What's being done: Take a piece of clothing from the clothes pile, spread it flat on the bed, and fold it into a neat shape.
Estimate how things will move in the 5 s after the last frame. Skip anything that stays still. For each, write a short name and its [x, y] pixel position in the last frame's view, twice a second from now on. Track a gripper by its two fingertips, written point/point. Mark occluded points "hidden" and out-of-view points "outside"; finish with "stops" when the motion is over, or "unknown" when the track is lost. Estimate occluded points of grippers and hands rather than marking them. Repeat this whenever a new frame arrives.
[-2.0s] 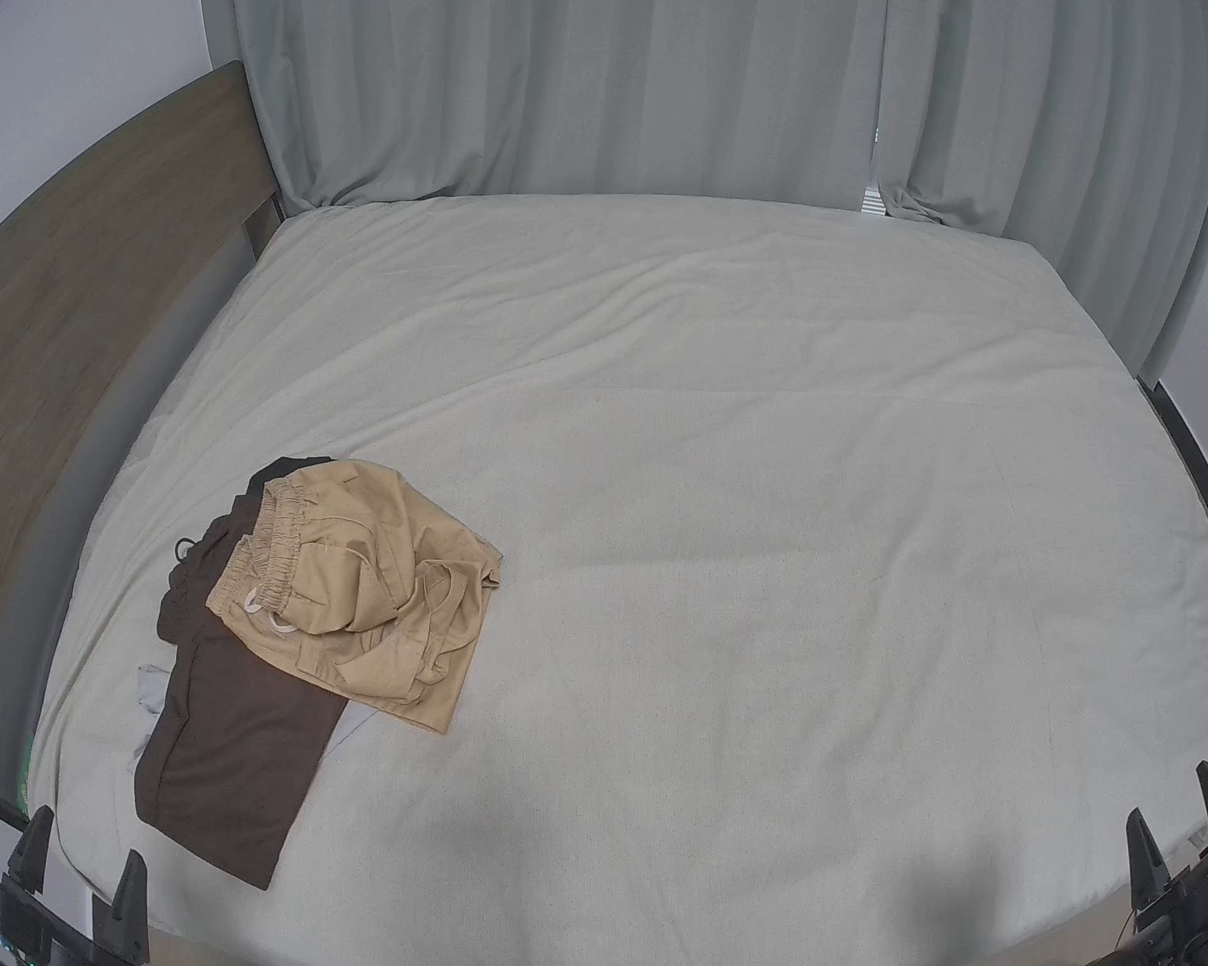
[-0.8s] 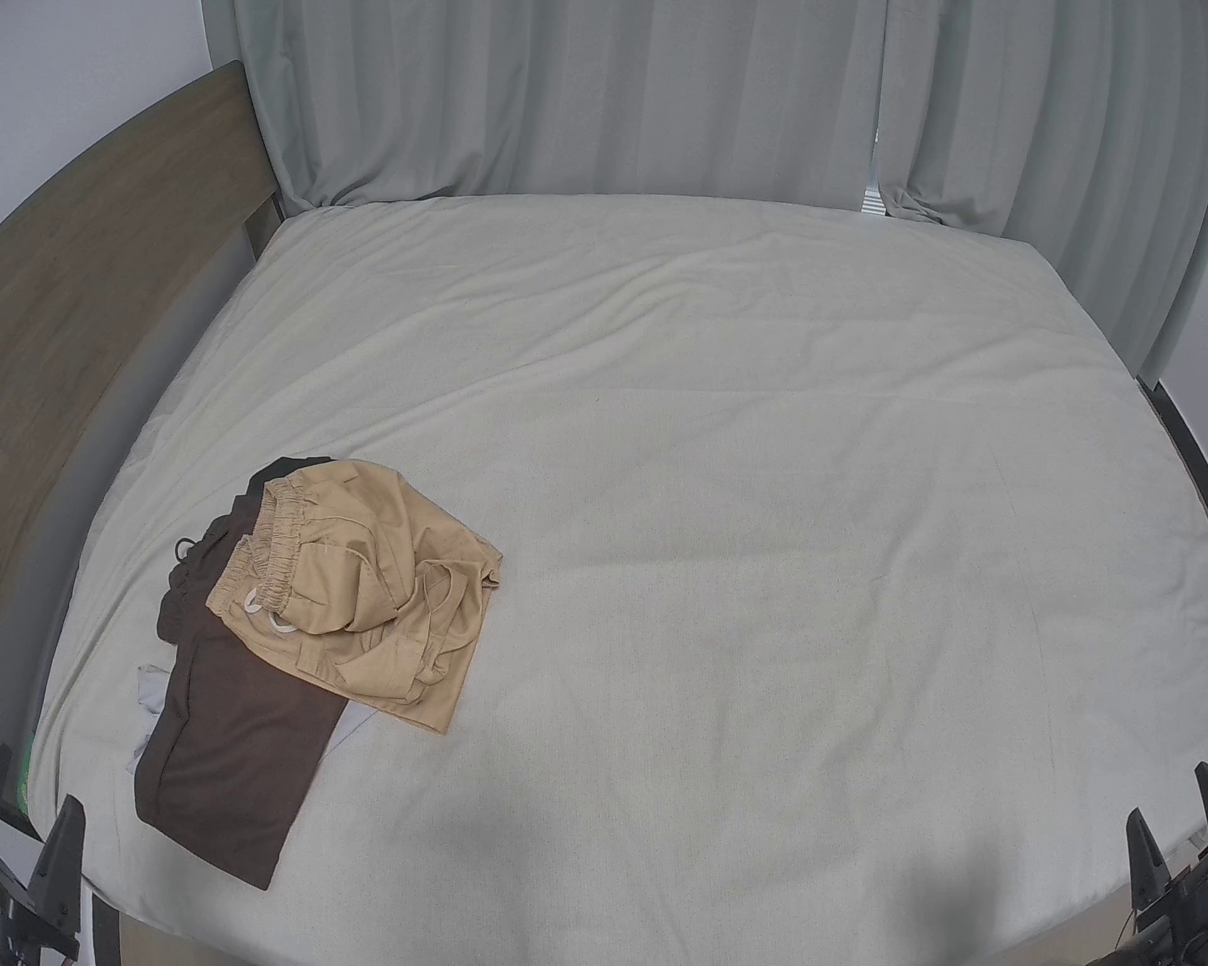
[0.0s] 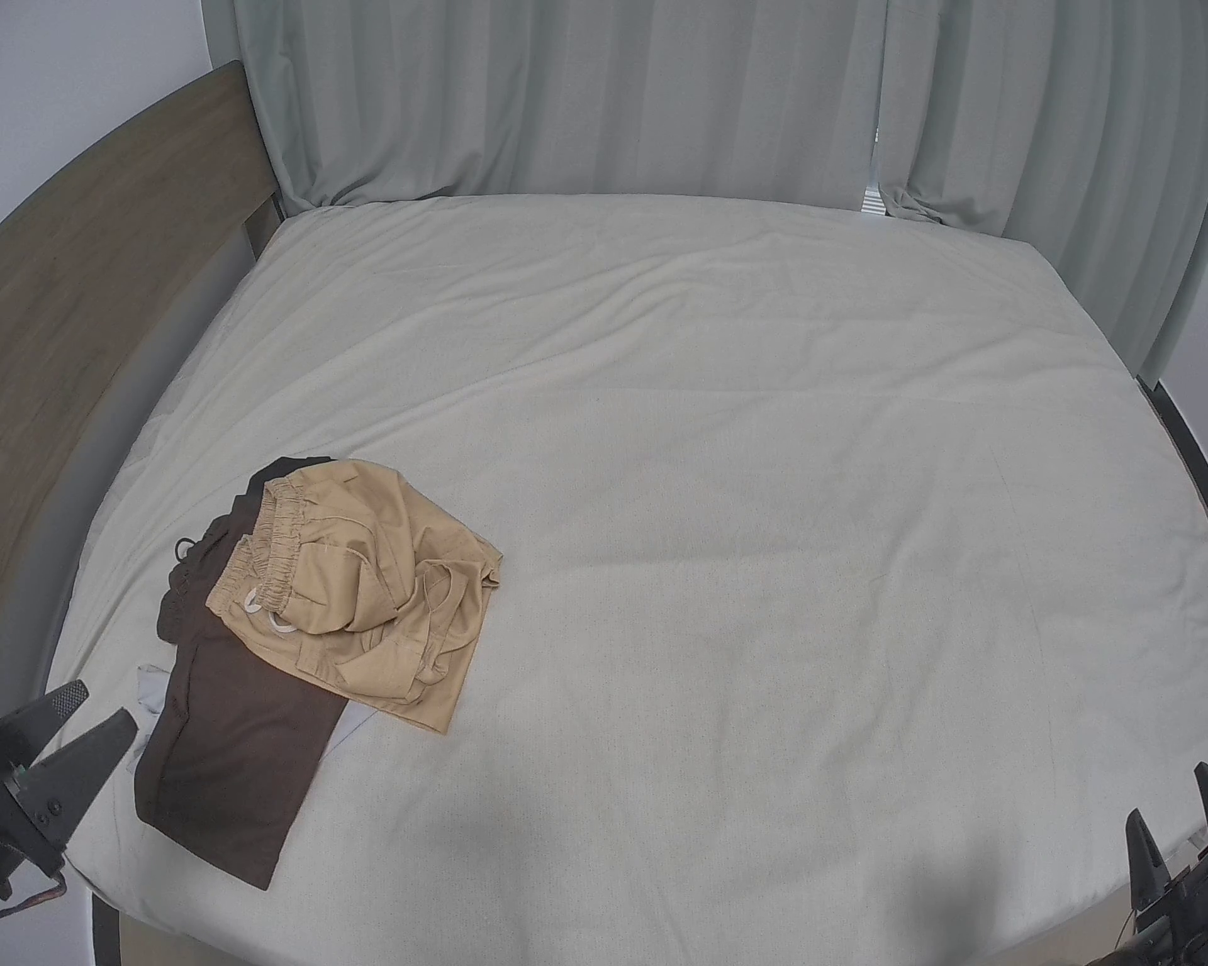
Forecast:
robot's left gripper: [80, 683]/[123, 715] [114, 634]/[156, 647] [136, 599]/[172, 594] [174, 575]/[209, 561] [191, 549]/[223, 526] [217, 524]/[251, 503] [239, 531]/[274, 509] [253, 535]/[291, 520] [279, 532]/[316, 518] [303, 536]/[342, 525] [309, 538]/[344, 529]

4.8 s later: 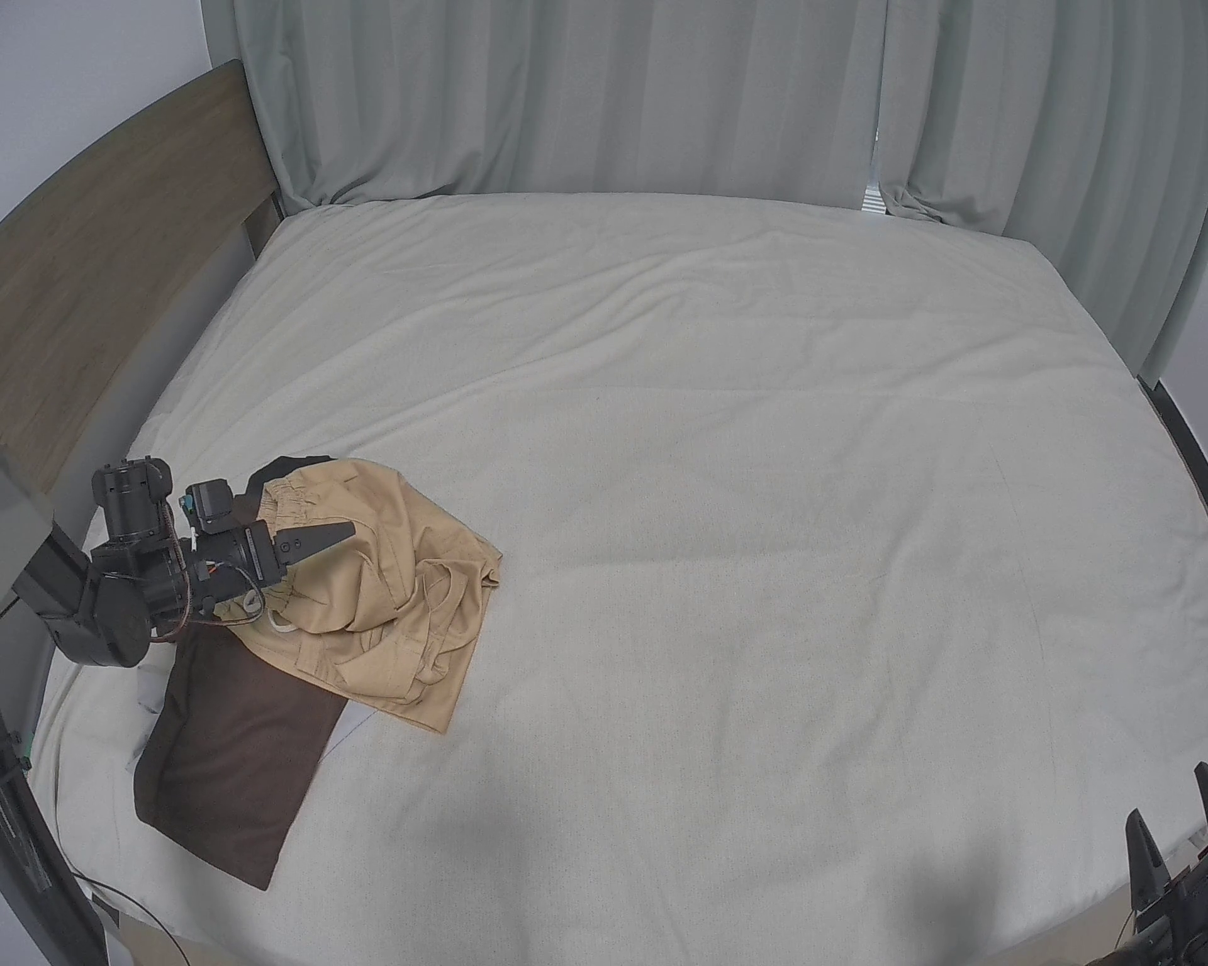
tan drawstring shorts: [364, 587] [365, 586] [366, 585] [366, 591] [366, 591] [373, 594] [380, 598] [398, 602] [433, 606] [509, 609] [602, 621]
robot's left gripper: [309, 538]/[348, 527] [325, 541]/[327, 541] [315, 544]/[317, 542] [293, 564]/[295, 563] [271, 546]/[273, 545] [274, 535]/[275, 532] [306, 494]/[307, 490] [349, 475]/[350, 469] [399, 424]/[399, 416] [501, 379]/[503, 370] [694, 378]/[697, 369]

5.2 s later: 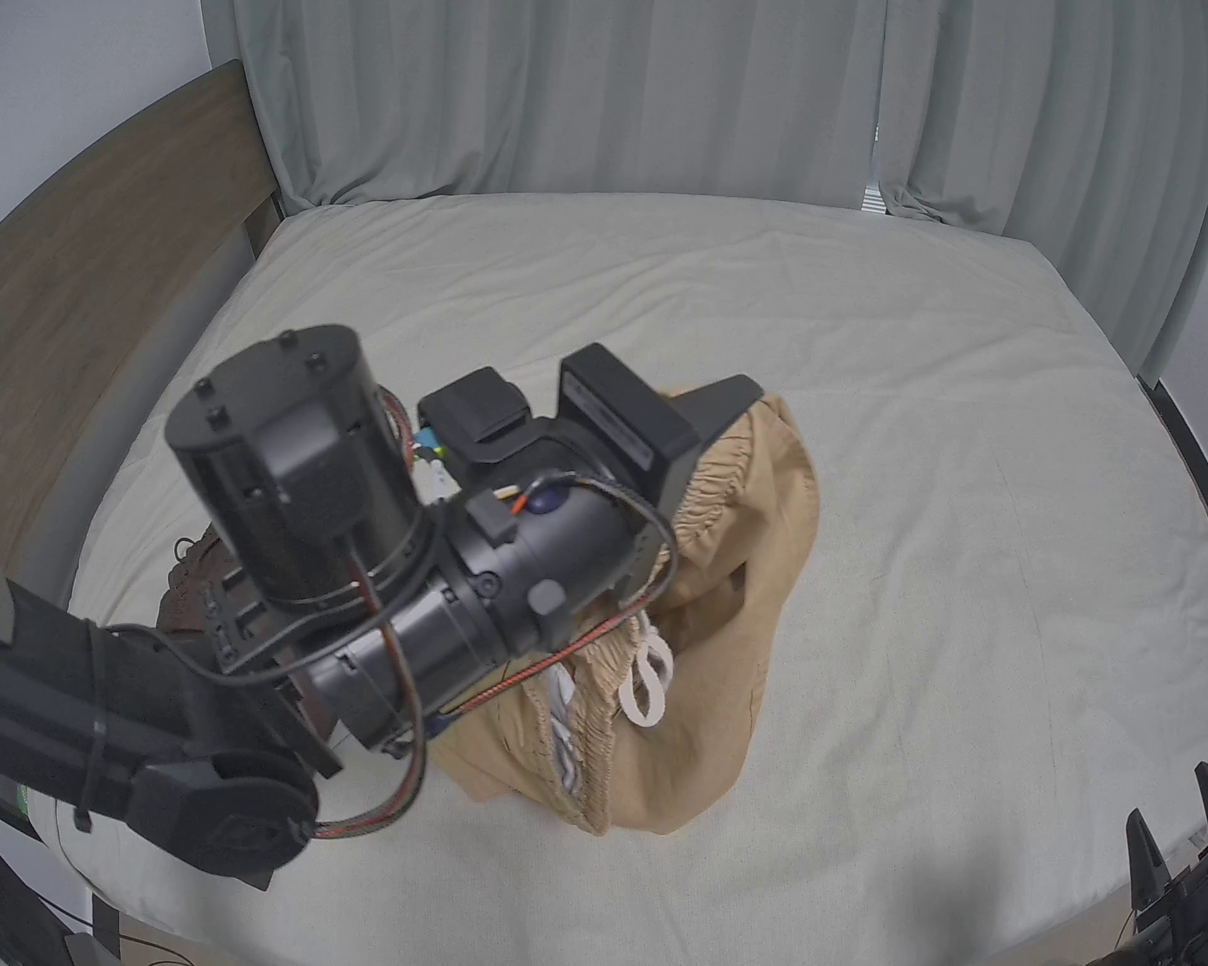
tan drawstring shorts: [638, 628] [729, 666] [828, 638] [854, 632] [770, 659] [687, 687] [651, 700] [638, 711] stops
robot's left gripper: [751, 392]/[755, 383] [907, 418]/[913, 410] [1025, 339]/[1030, 330] [982, 318]/[987, 308] [743, 455]/[748, 449] [601, 490]/[604, 485] [488, 499]/[491, 496] [457, 577]/[461, 576] [433, 586]/[436, 585] [430, 602]/[434, 603] [428, 603]/[432, 603]
robot's right gripper: [1139, 805]/[1202, 762] [1139, 805]/[1202, 762] [1139, 805]/[1202, 762] [1139, 805]/[1202, 762] [1139, 805]/[1202, 762] [1139, 805]/[1202, 762] [1139, 805]/[1202, 762] [1139, 805]/[1202, 762] [1139, 805]/[1202, 762] [1140, 805]/[1202, 762] [1188, 763]/outside

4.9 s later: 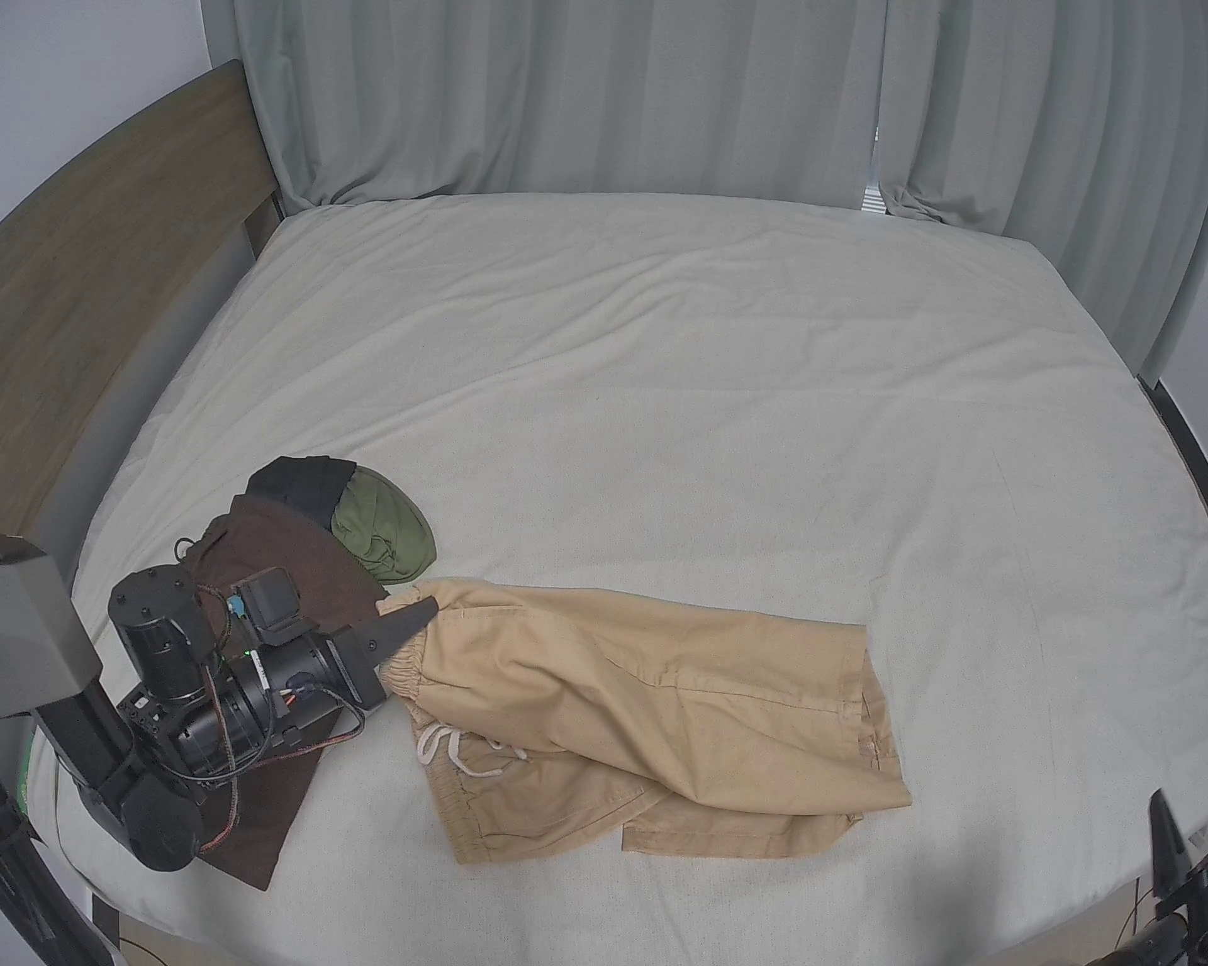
robot's right gripper: [1156, 790]/outside outside [1135, 680]/[1158, 640] [1085, 589]/[1101, 561] [998, 550]/[1027, 549] [936, 586]/[973, 593] [903, 615]/[941, 631] [876, 632]/[915, 641] [852, 679]/[893, 692] [837, 694]/[878, 710] [809, 708]/[850, 725]

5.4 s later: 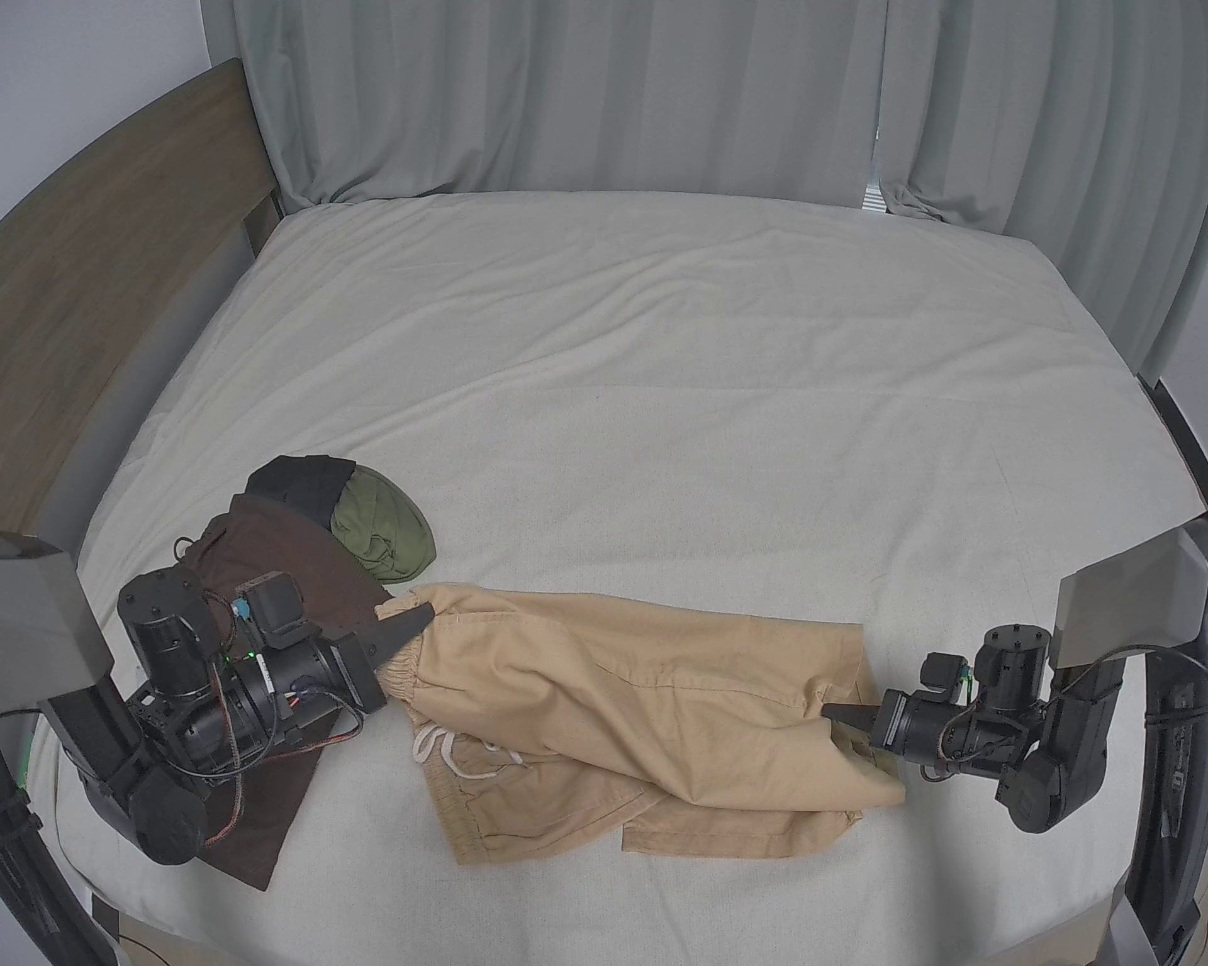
tan drawstring shorts: [632, 721] [636, 721] [636, 723] [634, 723] [634, 723] [634, 722] [634, 721] [634, 721] [634, 720] [636, 707] [641, 678]
robot's left gripper: [424, 608]/[428, 608] [425, 608]/[429, 608] [423, 607]/[427, 608] [422, 605]/[426, 606] [422, 605]/[426, 605] [423, 602]/[427, 603] [424, 603]/[428, 604] [423, 601]/[427, 601] [424, 598]/[428, 599] [427, 573]/[431, 574] [427, 518]/[430, 518]
robot's right gripper: [826, 704]/[829, 705] [859, 672]/[860, 673] [880, 692]/[883, 694] [852, 686]/[880, 704] [839, 693]/[871, 709] [807, 706]/[841, 718] [807, 675]/[837, 692] [801, 676]/[831, 692] [805, 693]/[825, 701] [825, 695]/[827, 695] [852, 626]/[853, 627]

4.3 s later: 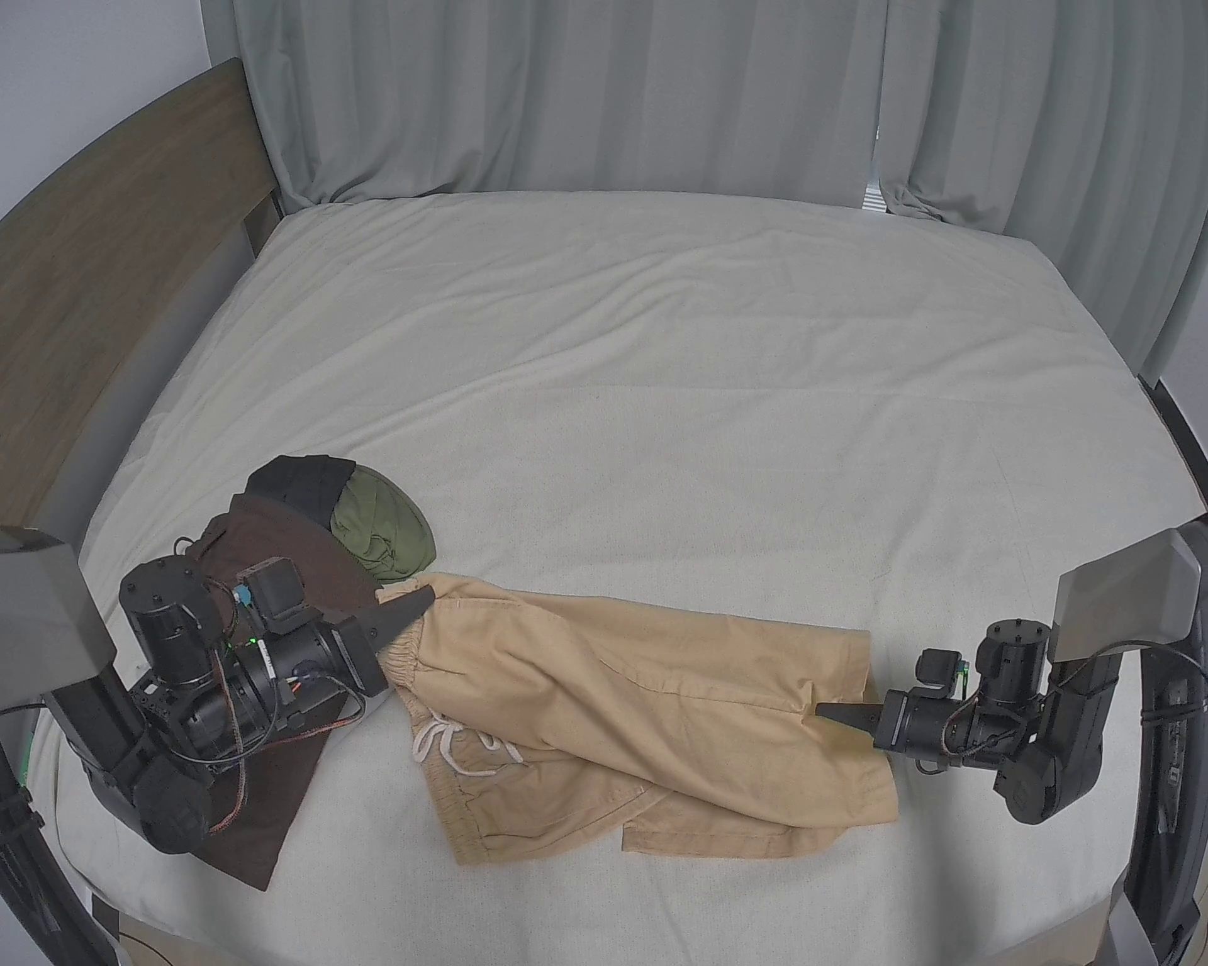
tan drawstring shorts: [634, 719] [639, 690] [644, 661] [646, 634] [652, 628] [655, 617] [648, 611] [642, 609] [642, 608] [642, 600] [636, 596]
robot's left gripper: [425, 591]/[429, 591] [428, 538]/[432, 539] [422, 491]/[426, 492] [399, 456]/[403, 456] [396, 460]/[400, 461] [384, 455]/[388, 455] [369, 442]/[372, 442] [362, 447]/[365, 447] [361, 448]/[365, 449] [360, 447]/[364, 447] [376, 431]/[380, 431]
robot's right gripper: [819, 704]/[821, 705] [841, 659]/[842, 660] [883, 573]/[883, 574] [917, 520]/[917, 520] [942, 496]/[942, 497] [955, 477]/[955, 478] [946, 463]/[946, 464] [939, 460]/[939, 461] [941, 453]/[942, 454] [938, 430]/[938, 431] [912, 422]/[913, 423]

